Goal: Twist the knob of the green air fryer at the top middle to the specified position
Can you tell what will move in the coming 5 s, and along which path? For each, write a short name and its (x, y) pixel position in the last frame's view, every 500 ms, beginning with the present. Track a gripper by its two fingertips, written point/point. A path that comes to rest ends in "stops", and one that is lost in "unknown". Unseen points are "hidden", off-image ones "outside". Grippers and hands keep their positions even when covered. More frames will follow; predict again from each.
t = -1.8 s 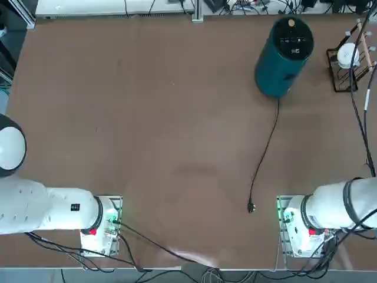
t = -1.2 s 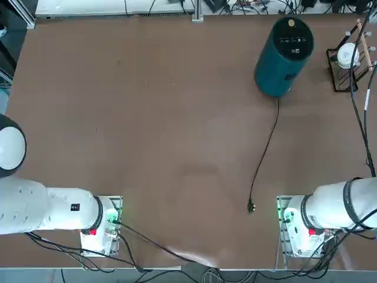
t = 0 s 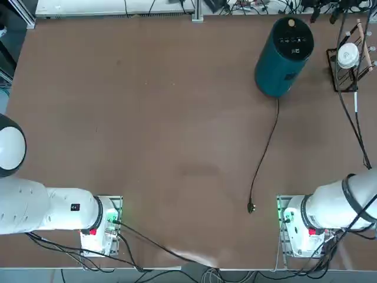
right gripper: (312, 22)/(332, 23) (297, 21)/(313, 25) (288, 20)/(304, 24) (285, 20)/(299, 24) (286, 21)/(297, 24) (287, 20)/(297, 24) stops

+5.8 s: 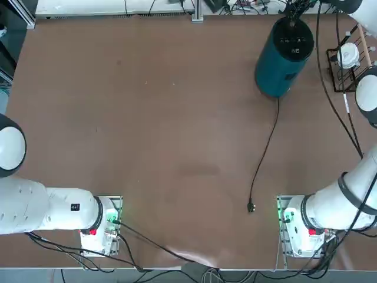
right gripper: (290, 21)/(293, 25) (291, 21)/(292, 25) (293, 21)/(290, 26) (294, 22)/(290, 25) (295, 22)/(290, 25) (296, 22)/(291, 24) (298, 22)/(292, 23) (302, 24)/(295, 22) (306, 27)/(298, 22) (307, 25)/(300, 21) (306, 21)/(302, 20)

